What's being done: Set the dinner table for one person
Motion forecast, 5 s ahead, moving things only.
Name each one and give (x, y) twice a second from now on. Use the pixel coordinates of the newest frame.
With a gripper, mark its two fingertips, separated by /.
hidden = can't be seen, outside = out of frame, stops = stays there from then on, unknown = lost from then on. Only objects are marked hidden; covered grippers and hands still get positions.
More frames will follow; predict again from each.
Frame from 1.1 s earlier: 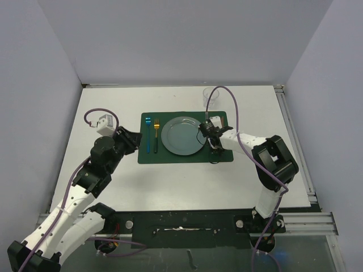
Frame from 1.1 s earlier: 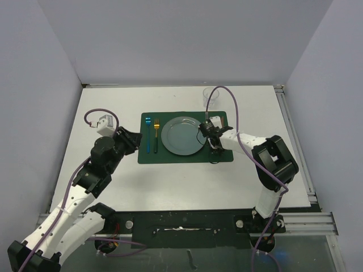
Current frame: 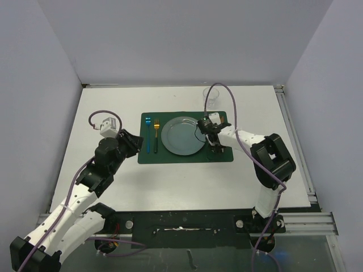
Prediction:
robot's right gripper: (217, 147)/(222, 146) (220, 131)/(225, 131) (215, 131)/(219, 131) (214, 137)/(218, 137) (214, 136)/(216, 136) (214, 136)/(216, 136) (213, 137)/(215, 137) (213, 137)/(215, 137) (209, 138)/(214, 138) (213, 130)/(218, 130) (224, 125)/(232, 125)

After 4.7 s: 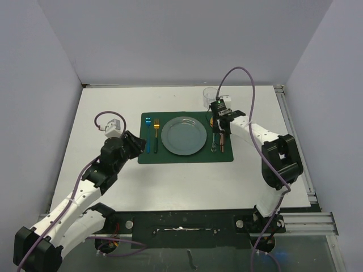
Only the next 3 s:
robot's left gripper: (141, 142)/(145, 140) (146, 123)/(151, 122) (148, 116)/(153, 115) (146, 120)/(151, 119) (146, 120)/(150, 119) (144, 121)/(153, 118) (142, 121)/(154, 118)
robot's right gripper: (218, 129)/(225, 129) (225, 118)/(236, 119) (226, 103)/(248, 106) (233, 102)/(257, 105) (237, 103)/(262, 106) (242, 106)/(267, 109) (241, 110)/(265, 113)

